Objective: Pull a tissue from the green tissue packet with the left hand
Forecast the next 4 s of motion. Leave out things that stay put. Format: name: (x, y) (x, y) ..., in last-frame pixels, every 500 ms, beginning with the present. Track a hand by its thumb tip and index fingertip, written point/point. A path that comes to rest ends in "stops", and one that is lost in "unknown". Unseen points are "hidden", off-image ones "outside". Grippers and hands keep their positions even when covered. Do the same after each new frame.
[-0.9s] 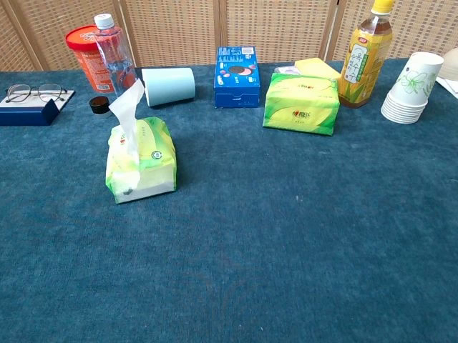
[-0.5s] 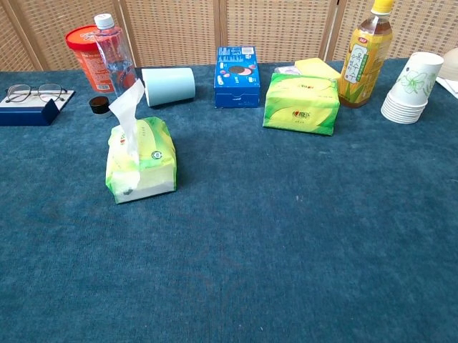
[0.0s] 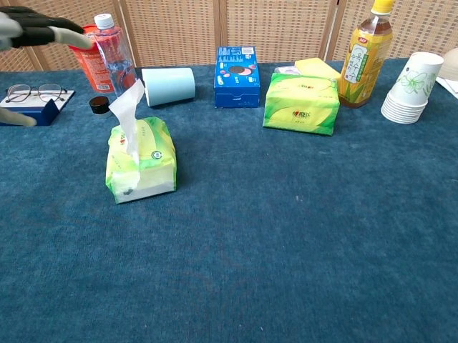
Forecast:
white tissue: (128, 116) (128, 116) (135, 124) (113, 75) (82, 53) (85, 203) (50, 270) (33, 277) (33, 277)
five-fingered robot hand: (34, 122)/(89, 44) (112, 133)/(170, 69) (127, 122)/(153, 99) (94, 60)/(114, 48) (53, 21)/(74, 15) (43, 165)/(59, 167) (8, 227)/(12, 232) (0, 222)/(25, 194) outside

